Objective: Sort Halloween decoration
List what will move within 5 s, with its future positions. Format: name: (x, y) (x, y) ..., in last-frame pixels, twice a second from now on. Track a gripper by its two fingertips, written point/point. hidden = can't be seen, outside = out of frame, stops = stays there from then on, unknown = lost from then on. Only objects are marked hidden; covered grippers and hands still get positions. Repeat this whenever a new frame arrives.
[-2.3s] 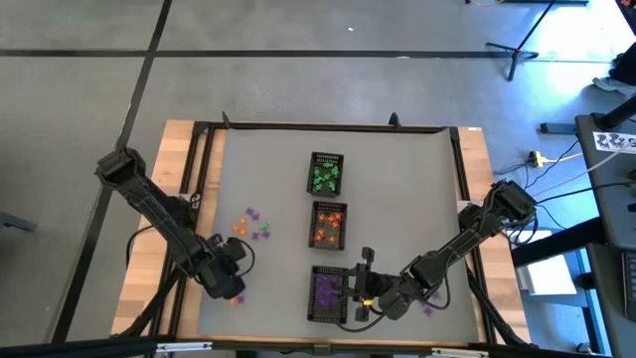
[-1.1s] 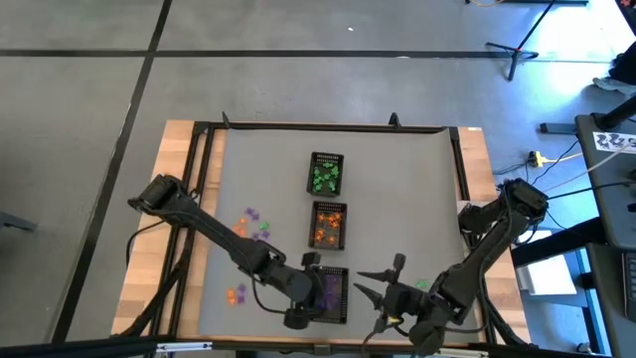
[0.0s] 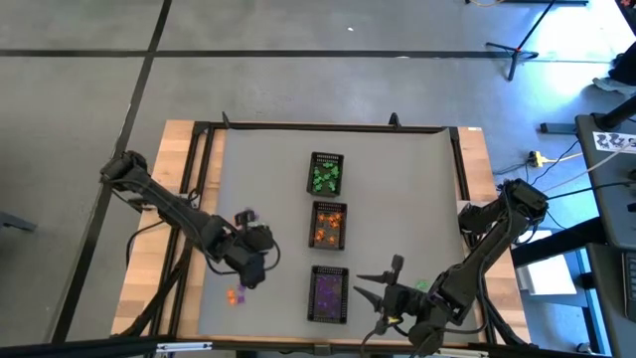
robot's left gripper: (267, 243)/(268, 253) (243, 230)/(247, 237) (233, 224)/(239, 230) (236, 228)/(238, 231) (265, 223)/(265, 223) (322, 227)/(322, 227) (329, 229)/(330, 233) (283, 216)/(285, 222) (262, 223)/(264, 227) (264, 225)/(265, 228) (267, 226)/(267, 227)
robot's right gripper: (354, 285)/(357, 275) (349, 280)/(352, 271) (342, 280)/(344, 271) (342, 280)/(344, 271) (342, 280)/(344, 271) (345, 278)/(347, 268) (350, 278)/(353, 268) stops

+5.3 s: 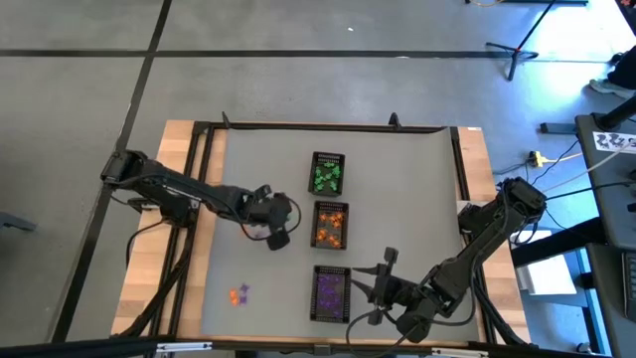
robot's left gripper: (287, 218)/(287, 218) (311, 184)/(311, 184) (319, 169)/(320, 171) (302, 167)/(304, 176) (257, 193)/(259, 201) (249, 204)/(252, 211) (250, 206)/(253, 212) (263, 201)/(263, 201) (298, 249)/(298, 249) (325, 295)/(325, 295) (329, 294)/(326, 303)
robot's right gripper: (350, 278)/(353, 268) (342, 257)/(346, 248) (341, 232)/(344, 224) (339, 232)/(343, 223) (338, 235)/(342, 226) (334, 233)/(338, 225) (334, 232)/(337, 224) (334, 232)/(338, 224) (344, 238)/(348, 229) (342, 258)/(346, 249) (350, 267)/(354, 259)

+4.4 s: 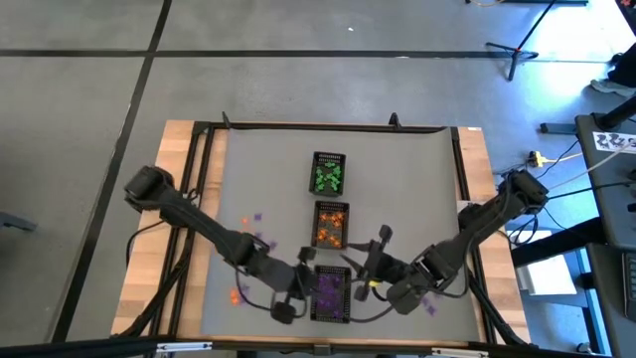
robot's left gripper: (322, 294)/(322, 294) (331, 295)/(328, 305) (294, 261)/(293, 270) (270, 237)/(271, 245) (273, 241)/(273, 248) (274, 241)/(274, 244) (289, 243)/(289, 243) (300, 249)/(300, 249) (293, 239)/(294, 247) (288, 238)/(288, 242) (290, 241)/(290, 241)
robot's right gripper: (341, 254)/(345, 245) (351, 266)/(355, 258) (344, 277)/(348, 269) (336, 269)/(339, 261) (319, 258)/(322, 249) (320, 259)/(322, 250) (332, 270)/(333, 261) (368, 280)/(369, 269) (361, 278)/(362, 268) (356, 276)/(357, 266) (356, 276)/(357, 266)

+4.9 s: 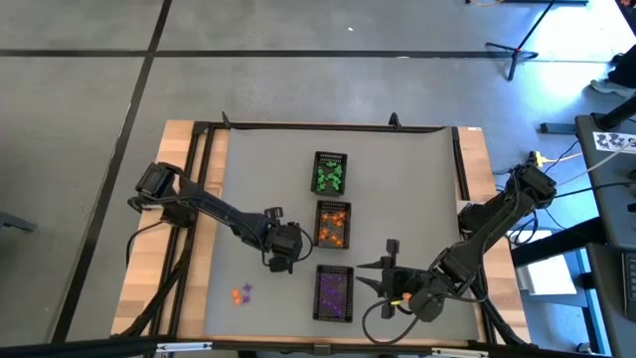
purple decoration: hidden (317, 276) hidden (332, 282) stops
robot's left gripper: (287, 239)/(287, 239) (316, 276)/(316, 276) (334, 297)/(333, 301) (299, 246)/(299, 255) (260, 215)/(263, 221) (256, 214)/(260, 220) (257, 213)/(262, 218) (263, 214)/(263, 214) (308, 233)/(308, 233) (342, 296)/(342, 296) (327, 278)/(325, 288)
robot's right gripper: (356, 276)/(357, 266) (356, 275)/(358, 265) (356, 273)/(357, 263) (356, 274)/(358, 264) (356, 273)/(357, 263) (353, 270)/(354, 260) (353, 267)/(354, 258) (353, 267)/(354, 258) (353, 264)/(354, 254) stops

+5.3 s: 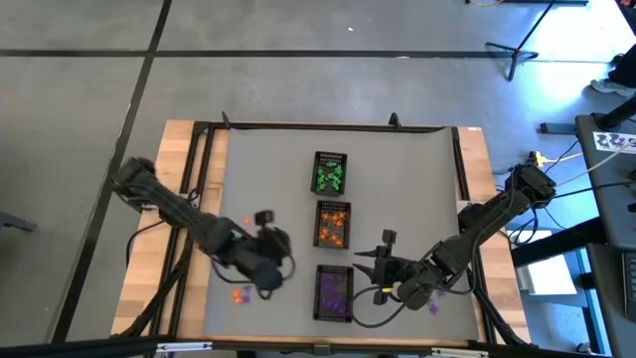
purple decoration: (247, 288) hidden hidden hidden hidden (322, 299) (325, 299) stops
robot's left gripper: (291, 243)/(292, 253) (249, 269)/(251, 277) (246, 284)/(249, 291) (249, 276)/(249, 279) (280, 279)/(280, 279) (330, 300)/(330, 300) (330, 286)/(328, 295) (262, 286)/(262, 295) (250, 300)/(250, 309) (245, 292)/(245, 301) (251, 292)/(251, 297)

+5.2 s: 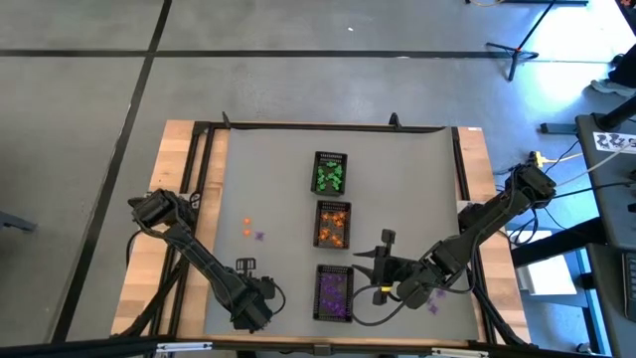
robot's left gripper: (253, 291)/(253, 291) (302, 305)/(302, 305) (334, 294)/(332, 303) (279, 282)/(278, 293) (240, 298)/(241, 308) (230, 291)/(232, 300) (253, 260)/(255, 268) (262, 249)/(264, 257) (270, 257)/(271, 266) (277, 259)/(278, 268) (276, 252)/(277, 260)

